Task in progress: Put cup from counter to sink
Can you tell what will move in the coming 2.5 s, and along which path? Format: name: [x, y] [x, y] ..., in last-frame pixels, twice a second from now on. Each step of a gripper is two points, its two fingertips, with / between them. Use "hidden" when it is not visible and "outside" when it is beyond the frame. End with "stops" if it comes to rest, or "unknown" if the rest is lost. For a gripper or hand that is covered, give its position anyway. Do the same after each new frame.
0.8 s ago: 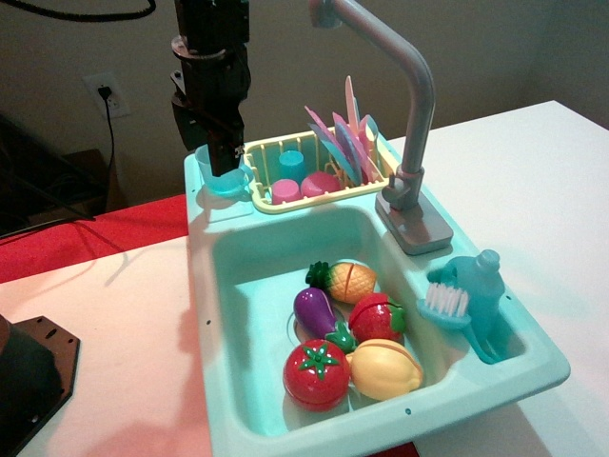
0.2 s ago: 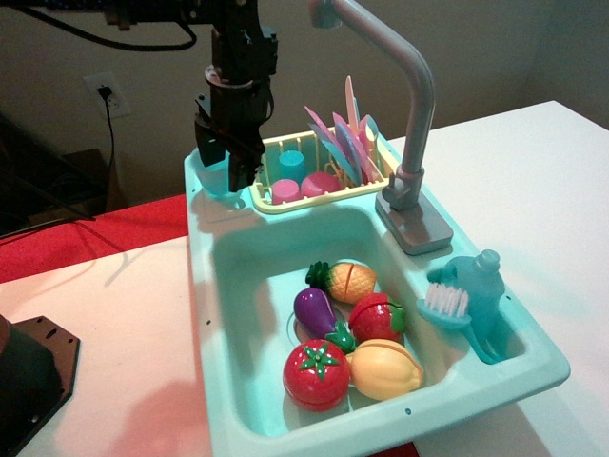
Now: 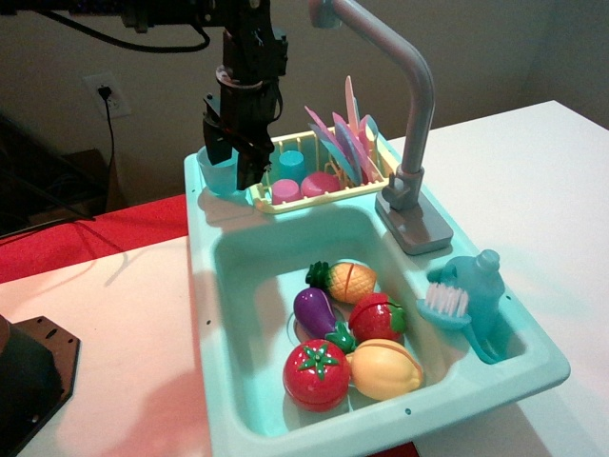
blue plastic cup: [222, 170] [223, 174] [224, 177] [228, 184] [243, 215] [257, 246]
black robot gripper: [215, 164]/[243, 189] [221, 173]/[241, 205] [225, 179]/[241, 216] [229, 187]/[244, 225] [244, 220]/[257, 258] [259, 252]/[270, 291]

